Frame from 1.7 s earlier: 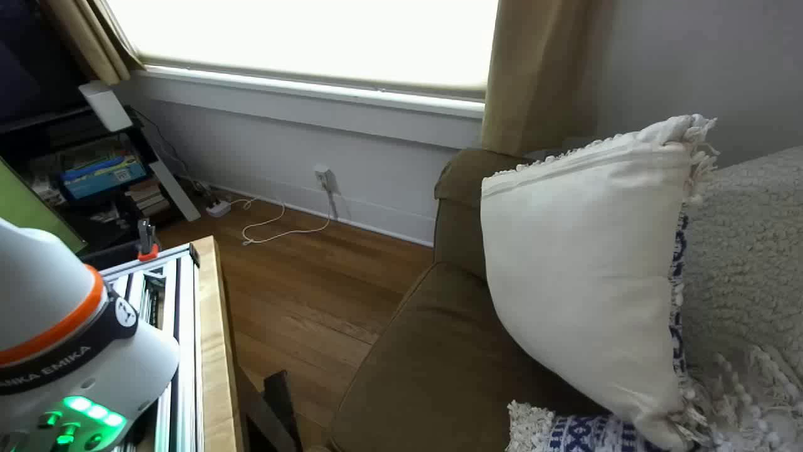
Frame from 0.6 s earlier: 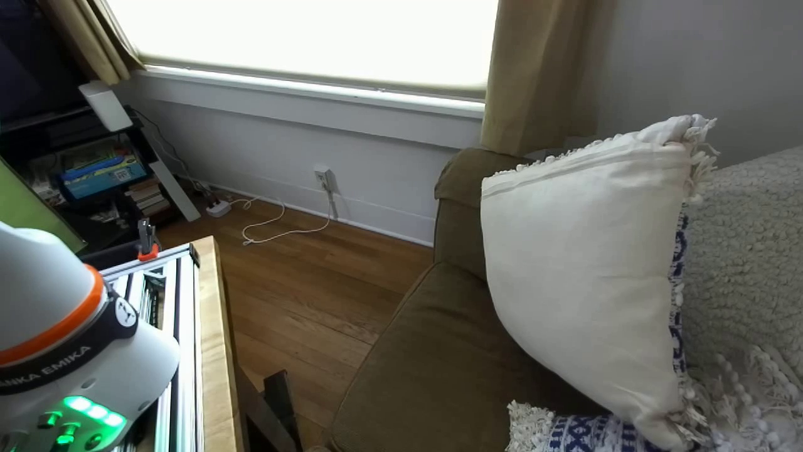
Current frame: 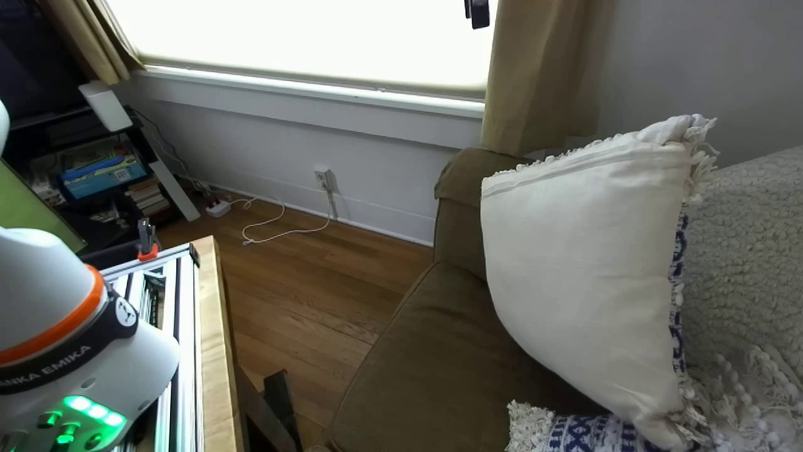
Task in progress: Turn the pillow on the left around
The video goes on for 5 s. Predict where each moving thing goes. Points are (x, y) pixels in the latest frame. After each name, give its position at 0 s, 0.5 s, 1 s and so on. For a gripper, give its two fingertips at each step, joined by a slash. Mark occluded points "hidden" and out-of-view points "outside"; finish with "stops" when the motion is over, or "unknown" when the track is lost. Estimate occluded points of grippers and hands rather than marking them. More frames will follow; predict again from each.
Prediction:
gripper: (482, 27)/(473, 18) (525, 51)/(536, 36) (538, 70)/(572, 54) (564, 86)/(618, 68) (584, 95)/(651, 74) (579, 94)/(649, 76) (569, 101)/(644, 90) (592, 125)/(665, 118) (618, 131)/(695, 122) (611, 142)/(683, 136) (619, 159)/(653, 158)

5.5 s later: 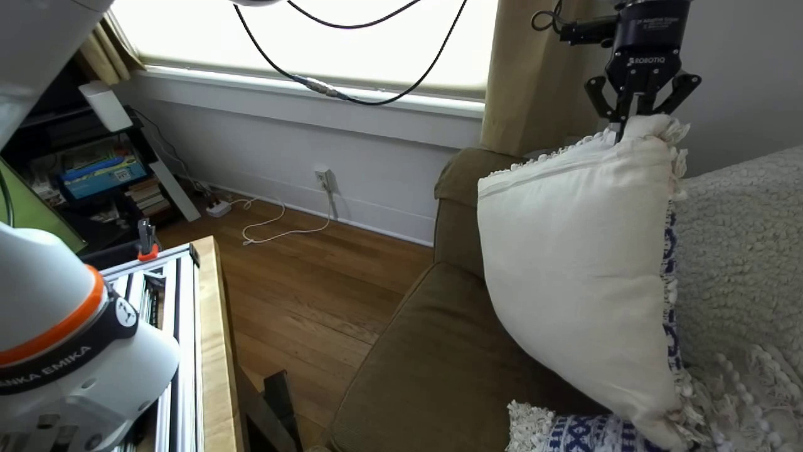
white and blue tasseled pillow: (587, 267) (624, 236) (632, 203) (612, 180) (591, 171) (585, 176) (570, 177) (550, 178) (540, 192) (548, 212) (572, 238)
gripper: (622, 151)/(633, 151) (670, 106)/(681, 105) (682, 63)/(691, 61) (664, 25)/(668, 24) (644, 46)/(647, 44) (628, 59)/(630, 58) (629, 49)/(626, 48) (622, 25)/(615, 25) (608, 24)/(597, 24) (613, 13)/(600, 14) (622, 17)/(608, 17)

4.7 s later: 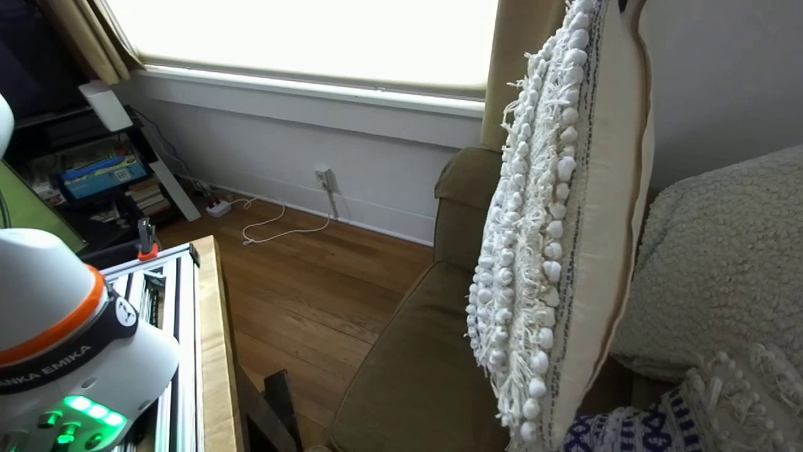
white and blue tasseled pillow: (561, 225) (582, 249) (570, 256) (562, 265) (568, 275) (577, 280) (582, 281) (588, 282) stops
gripper: (619, 13)/(605, 13) (613, 30)/(598, 30) (578, 84)/(566, 82) (571, 107)/(560, 105) (581, 133)/(571, 130) (618, 136)/(598, 131) (667, 100)/(618, 88) (657, 70)/(614, 55) (631, 48)/(600, 34) (642, 18)/(595, 11) (590, 44)/(541, 34)

